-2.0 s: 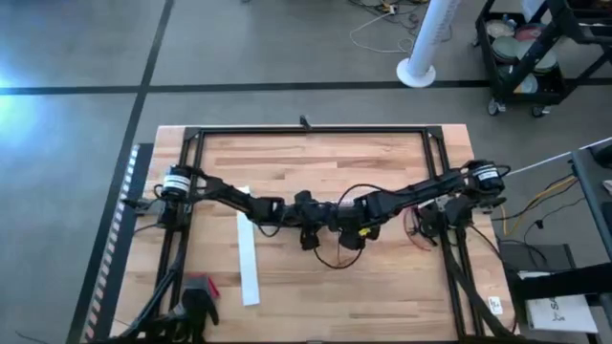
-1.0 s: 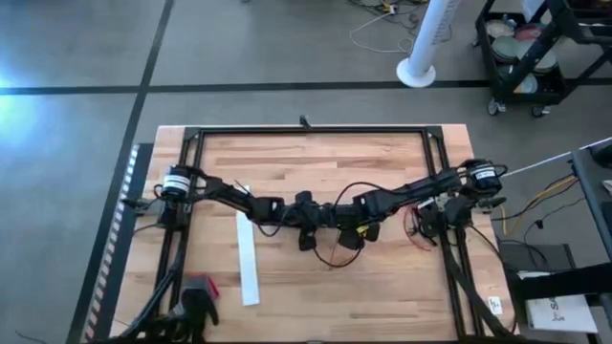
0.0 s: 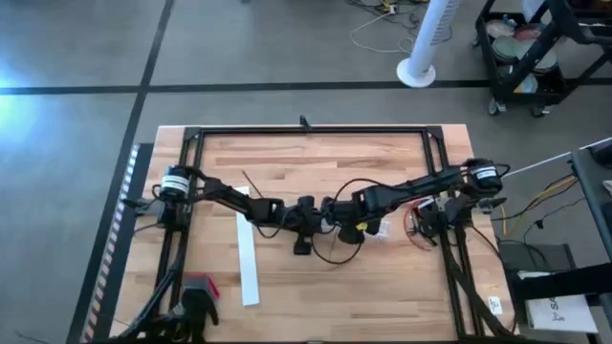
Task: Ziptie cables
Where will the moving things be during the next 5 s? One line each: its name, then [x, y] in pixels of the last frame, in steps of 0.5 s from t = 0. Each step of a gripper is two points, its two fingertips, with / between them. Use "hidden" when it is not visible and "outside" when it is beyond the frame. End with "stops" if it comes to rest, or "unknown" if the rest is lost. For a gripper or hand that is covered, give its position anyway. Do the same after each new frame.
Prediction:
black zip tie: [338, 231] [336, 234] [334, 236] [329, 246] [325, 254] [325, 254] [325, 252] [324, 253] [328, 243] [334, 237] [335, 233]
right gripper: [323, 215]/[324, 220] [323, 217]/[324, 221] [323, 218]/[324, 223] [323, 221]/[325, 226] [323, 222]/[325, 227] [324, 221]/[326, 230] [330, 224]/[332, 238] [325, 232]/[327, 239] [327, 228]/[329, 234] [326, 218]/[328, 223] [321, 217]/[323, 222]

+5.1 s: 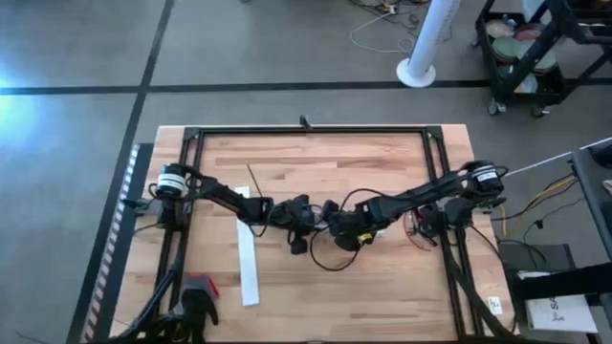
black zip tie: [335, 232] [335, 232] [335, 232] [335, 232] [335, 232] [335, 233] [338, 237] [341, 240] [342, 242] [343, 245] [344, 247]
right gripper: [320, 218]/[322, 223] [320, 218]/[322, 223] [319, 218]/[321, 223] [318, 219]/[320, 224] [317, 218]/[319, 223] [318, 218]/[320, 222] [326, 221]/[328, 226] [332, 229]/[333, 234] [336, 232]/[338, 237] [338, 234]/[340, 239] [345, 247]/[347, 251]

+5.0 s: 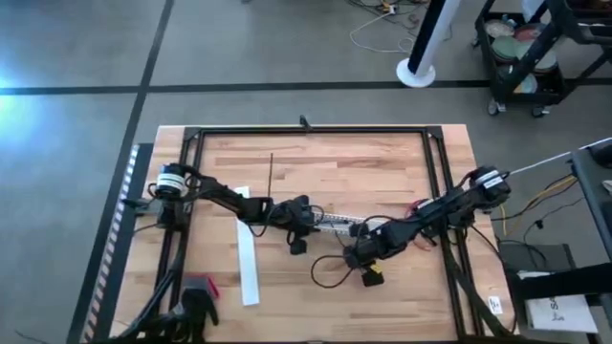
black zip tie: [344, 247] [344, 247] [345, 248] [345, 251] [345, 254] [341, 260] [338, 264] stops
right gripper: [345, 247]/[347, 251] [340, 241]/[342, 247] [347, 247]/[350, 254] [341, 212]/[344, 226] [334, 213]/[337, 227] [330, 217]/[334, 230] [329, 221]/[333, 232] [333, 222]/[336, 234] [337, 225]/[338, 236] [338, 228]/[338, 239] [333, 226]/[334, 237]

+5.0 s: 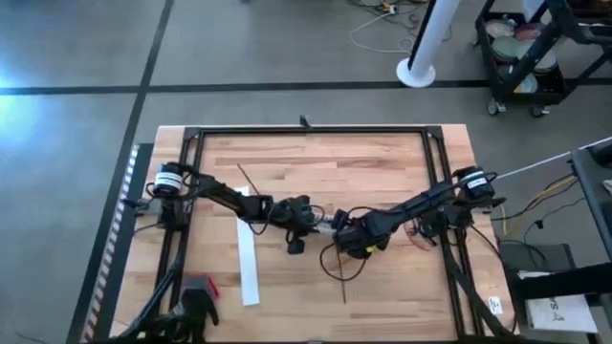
white slotted cable duct: [327, 225] [327, 225] [327, 221] [327, 210] stops
black zip tie: [340, 266] [336, 269] [335, 263] [339, 248] stops
red cable: [311, 220] [311, 220] [311, 218] [310, 209] stops
left gripper: [319, 227]/[318, 232] [320, 227]/[319, 232] [319, 224]/[318, 229] [313, 213]/[314, 221] [284, 216]/[289, 225] [254, 219]/[265, 229] [238, 230]/[260, 235] [236, 235]/[259, 237] [237, 237]/[258, 240] [237, 241]/[257, 244] [237, 246]/[258, 249]
right gripper: [333, 226]/[334, 237] [337, 227]/[337, 239] [335, 222]/[336, 234] [342, 208]/[341, 224] [328, 213]/[326, 232] [313, 219]/[311, 239] [308, 221]/[306, 244] [308, 221]/[308, 245] [307, 225]/[309, 249] [304, 230]/[308, 254] [298, 230]/[303, 255]

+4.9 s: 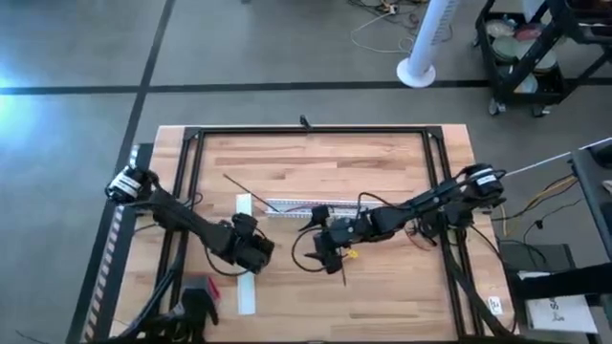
white slotted cable duct: [326, 208] [326, 208] [345, 219] stops
flat white duct cover: [246, 254] [251, 249] [240, 272] [248, 251] [261, 234] [252, 233] [252, 235] [248, 238] [245, 240] [251, 236] [261, 219]
black zip tie: [339, 248] [339, 248] [373, 248] stops
black cable: [290, 208] [291, 208] [308, 231] stops
red cable: [309, 207] [309, 207] [328, 223] stops
left gripper: [236, 246]/[257, 248] [240, 247]/[261, 250] [236, 259]/[253, 270] [244, 238]/[257, 244] [254, 225]/[260, 231] [238, 226]/[248, 242] [228, 235]/[237, 252] [226, 237]/[236, 253] [226, 237]/[235, 254] [228, 233]/[236, 249] [242, 220]/[244, 232]
right gripper: [298, 230]/[303, 255] [295, 227]/[300, 252] [293, 227]/[297, 251] [287, 225]/[292, 242] [280, 216]/[285, 222] [275, 205]/[280, 219] [257, 205]/[264, 226] [244, 219]/[252, 239] [244, 227]/[252, 245] [249, 225]/[257, 241] [259, 209]/[266, 224]

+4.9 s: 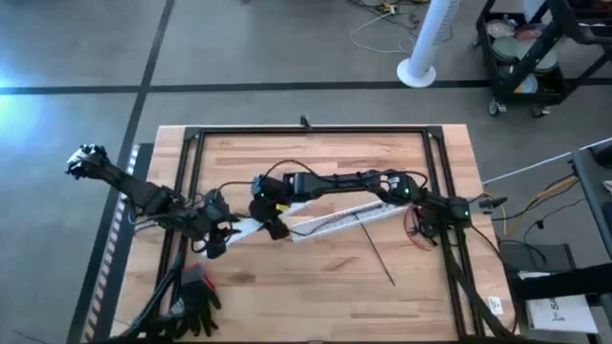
white slotted cable duct: [346, 219] [346, 219] [346, 219] [346, 219] [346, 219] [328, 217] [293, 219] [286, 220] stops
flat white duct cover: [256, 226] [279, 190] [305, 158] [308, 153] [310, 149] [319, 151] [320, 175] [326, 189] [335, 200] [343, 210] [343, 211]
black zip tie: [374, 248] [374, 248] [374, 248] [374, 248] [374, 248] [352, 250] [311, 255] [304, 255] [306, 253] stops
black cable: [309, 232] [309, 232] [309, 232] [309, 232] [309, 231] [292, 224] [259, 222] [251, 221] stops
red cable: [329, 223] [329, 223] [329, 223] [329, 223] [329, 223] [311, 218] [278, 218] [270, 219] stops
left gripper: [239, 219]/[241, 231] [253, 225]/[254, 234] [269, 223]/[273, 233] [285, 227]/[286, 236] [301, 232]/[300, 239] [283, 228]/[282, 234] [245, 222]/[244, 229] [255, 218]/[255, 229] [277, 214]/[278, 230] [299, 210]/[301, 231] [299, 211]/[300, 230]
right gripper: [254, 216]/[262, 230] [275, 183]/[280, 197] [300, 151]/[301, 166] [302, 147]/[303, 162] [305, 142]/[305, 158] [314, 144]/[314, 160] [314, 167]/[316, 183] [320, 182]/[322, 197] [329, 193]/[331, 208] [338, 204]/[339, 219] [338, 204]/[339, 219]

